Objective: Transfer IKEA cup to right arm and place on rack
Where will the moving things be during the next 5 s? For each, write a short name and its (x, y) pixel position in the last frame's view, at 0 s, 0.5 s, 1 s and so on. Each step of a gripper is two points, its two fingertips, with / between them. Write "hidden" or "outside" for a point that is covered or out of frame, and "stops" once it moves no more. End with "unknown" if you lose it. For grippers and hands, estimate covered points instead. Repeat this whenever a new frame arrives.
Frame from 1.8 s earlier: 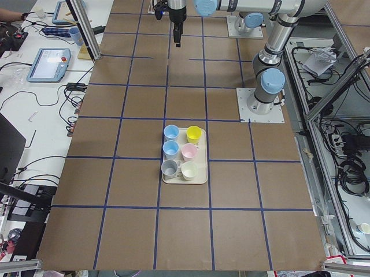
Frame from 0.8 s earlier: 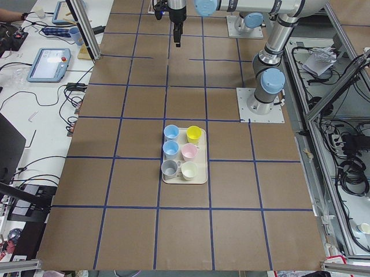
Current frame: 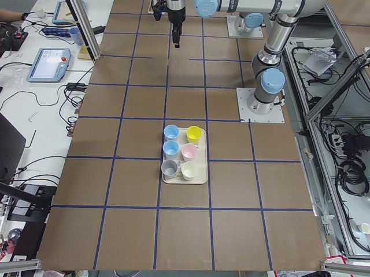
light blue cup: (171, 133) (171, 133) (171, 133) (171, 133) (171, 133) (171, 133) (171, 133) (171, 133) (171, 133) (172, 133) (171, 126)
robot's left gripper: (177, 48)/(179, 36) (175, 55)/(176, 42) (170, 79)/(174, 64) (164, 107)/(172, 92) (160, 121)/(171, 108) (156, 135)/(168, 123) (156, 141)/(168, 129) (158, 143)/(170, 132) (160, 145)/(171, 133) (162, 143)/(171, 135) (168, 138)/(168, 137)

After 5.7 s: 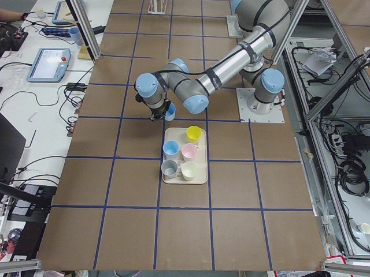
light blue cup: (169, 112) (163, 72) hidden hidden hidden hidden hidden hidden hidden hidden hidden
robot's left gripper: (164, 117)/(164, 117) (159, 80)/(159, 79) (161, 47)/(161, 46) (168, 21)/(168, 21) (171, 2)/(171, 2) outside outside stops

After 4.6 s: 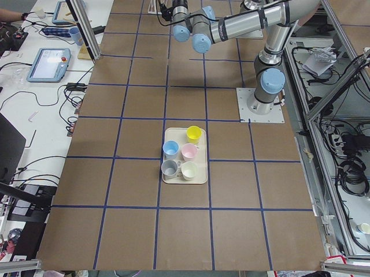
robot's left gripper: outside outside outside outside (181, 18)/(173, 3) (177, 46)/(171, 30) (178, 62)/(174, 48) (180, 60)/(179, 49) (180, 54)/(180, 42) (177, 55)/(177, 43) (175, 54)/(175, 43)

